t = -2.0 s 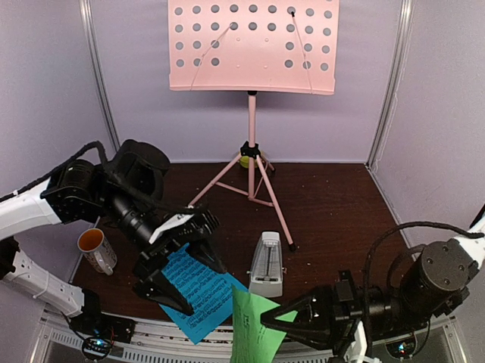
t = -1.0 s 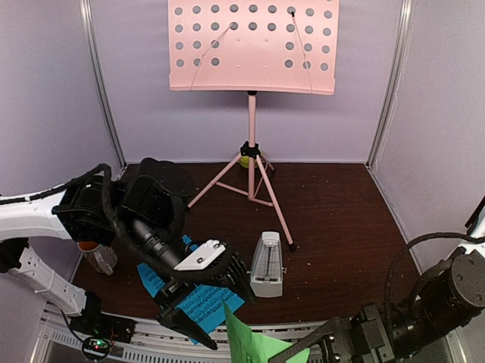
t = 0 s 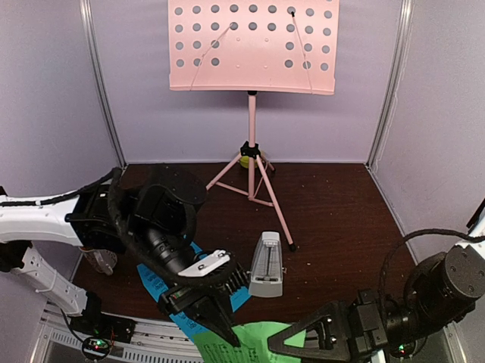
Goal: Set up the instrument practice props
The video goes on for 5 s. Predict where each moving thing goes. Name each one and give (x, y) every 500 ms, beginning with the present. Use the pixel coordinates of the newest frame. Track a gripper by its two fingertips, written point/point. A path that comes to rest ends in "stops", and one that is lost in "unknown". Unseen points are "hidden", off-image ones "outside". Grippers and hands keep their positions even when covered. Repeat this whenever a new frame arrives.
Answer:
green sheet music: (250, 351) (231, 299) (232, 247) (235, 212) (250, 195) (270, 131) (271, 62) (273, 42) (269, 39) (268, 37) (273, 38)
robot's left gripper: (238, 343)/(237, 343) (197, 240)/(197, 241) (213, 170)/(213, 170) (212, 161)/(212, 161) (212, 162)/(212, 162) (197, 143)/(202, 149) (157, 68)/(173, 72) (186, 51)/(203, 59) (199, 51)/(213, 59) (199, 51)/(207, 55) (204, 53)/(204, 54)
robot's right gripper: (268, 348)/(269, 346) (257, 280)/(270, 226) (286, 235)/(315, 186) (278, 266)/(303, 214) (293, 201)/(302, 188) (325, 105)/(325, 104) (320, 27)/(320, 27) outside outside outside outside

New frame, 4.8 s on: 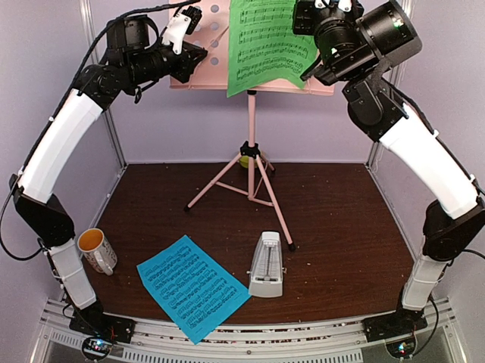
green sheet music: (271, 38) (276, 38) (281, 38) (288, 39) (269, 60) (250, 104) (248, 119) (264, 99) (273, 67) (284, 37) (291, 38)
robot's left gripper: (202, 52)/(206, 54) (203, 53)/(204, 53) (204, 52)/(204, 52) (172, 32)/(195, 41) (172, 85)/(184, 121) (204, 78)/(207, 91) (206, 67)/(206, 67) (218, 59)/(218, 59) (177, 28)/(188, 25) (208, 49)/(221, 54) (214, 54)/(215, 54)
robot's right gripper: outside outside outside outside (319, 19)/(320, 19) (286, 80)/(286, 80) (295, 107)/(300, 102) (296, 79)/(296, 79) (334, 3)/(335, 3) outside outside

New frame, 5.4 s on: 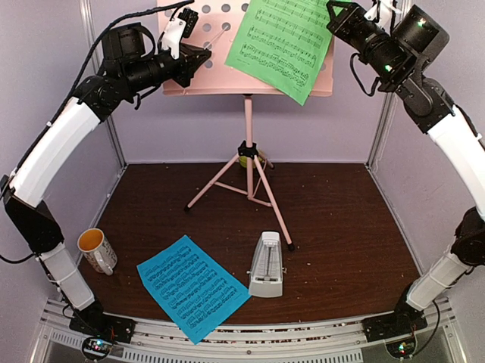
green sheet music: (283, 42) (263, 41) (242, 40) (225, 39) (221, 39) (214, 41) (208, 42) stops
robot's left gripper: (210, 54)/(211, 54) (221, 49)/(221, 50) (225, 49)/(226, 49) (227, 50)/(227, 50) (228, 49)/(228, 50) (224, 49)/(230, 55) (210, 40)/(223, 52) (202, 25)/(219, 38) (174, 1)/(192, 4) outside (135, 8)/(154, 3)
robot's right gripper: (330, 4)/(330, 4) (310, 1)/(310, 1) outside (257, 3)/(257, 3) (253, 3)/(254, 3) (247, 2)/(263, 2) outside outside outside/(297, 1) (280, 8)/(309, 11) (307, 11)/(337, 17)

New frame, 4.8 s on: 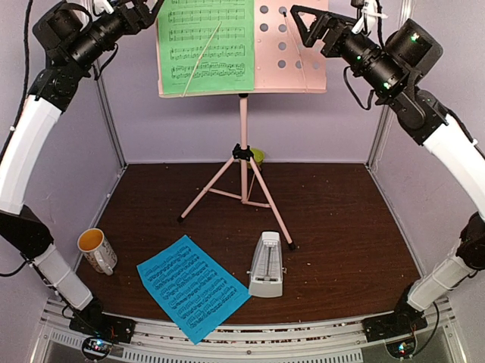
blue sheet music: (192, 287) (192, 287) (192, 287) (192, 287) (194, 289) (196, 291) (198, 293) (199, 293) (191, 279) (187, 254) (192, 245)
robot's left gripper: outside (130, 62)/(149, 59) (139, 183)/(157, 184) (139, 243)/(163, 245) (139, 260)/(162, 260) (147, 264)/(165, 262) (150, 270)/(160, 267) (154, 268)/(154, 268) (153, 241)/(153, 241) (155, 216)/(155, 216) (168, 219)/(168, 219)
robot's right gripper: (294, 9)/(325, 14) (319, 53)/(345, 57) (300, 149)/(323, 143) (292, 164)/(315, 156) (292, 172)/(314, 165) (292, 170)/(314, 163) (289, 170)/(311, 163) (287, 169)/(310, 162) (285, 170)/(308, 162) (264, 191)/(283, 170) (208, 208)/(215, 160)

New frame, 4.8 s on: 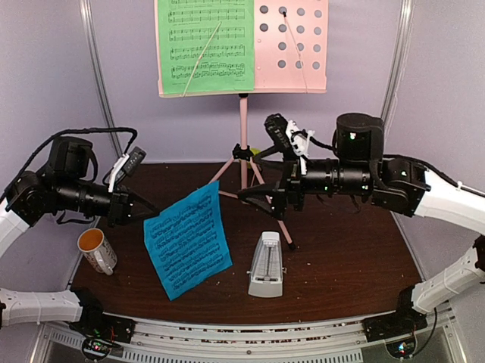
blue sheet music: (187, 240) (194, 248) (196, 257) (206, 238) (216, 218) (223, 189) (220, 170) (217, 170) (215, 169) (212, 170) (215, 157)
robot's left gripper: (159, 212)/(159, 212) (173, 223)/(173, 223) (172, 219)/(172, 219) (144, 171)/(155, 185) (157, 193)/(165, 206) (164, 208)/(164, 221) (191, 240)/(183, 260) (193, 240)/(180, 262) (193, 240)/(177, 262) (191, 232)/(170, 256) (186, 206)/(159, 237)
robot's right gripper: (238, 197)/(252, 161) (199, 236)/(198, 195) (201, 226)/(201, 226) (235, 185)/(235, 185) (256, 187)/(256, 186) (275, 159)/(275, 159) (288, 129)/(288, 129) (289, 125)/(289, 125) (291, 122)/(291, 122) (293, 129)/(292, 129) (298, 124)/(297, 124)

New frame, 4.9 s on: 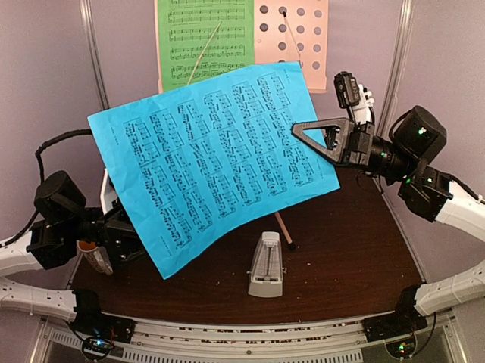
blue sheet music: (211, 159) (231, 147) (246, 141) (241, 150) (220, 179) (187, 233) (194, 261) (222, 239) (256, 192) (286, 154) (305, 144)
robot's left gripper: (190, 212)/(165, 242) (168, 191)/(139, 223) (169, 183)/(148, 204) (181, 165)/(181, 165) (167, 184)/(167, 184) (170, 229)/(170, 229) (174, 261)/(173, 261) (174, 259)/(174, 259) (141, 171)/(127, 208) (193, 159)/(194, 198) (220, 148)/(221, 186)
robot's right gripper: (293, 127)/(293, 127) (314, 119)/(314, 119) (316, 125)/(316, 125) (317, 141)/(316, 141) (351, 156)/(352, 146) (323, 182)/(323, 153) (273, 217)/(269, 173) (244, 235)/(239, 220) (284, 181)/(284, 180) (343, 125)/(343, 125) (357, 121)/(357, 121)

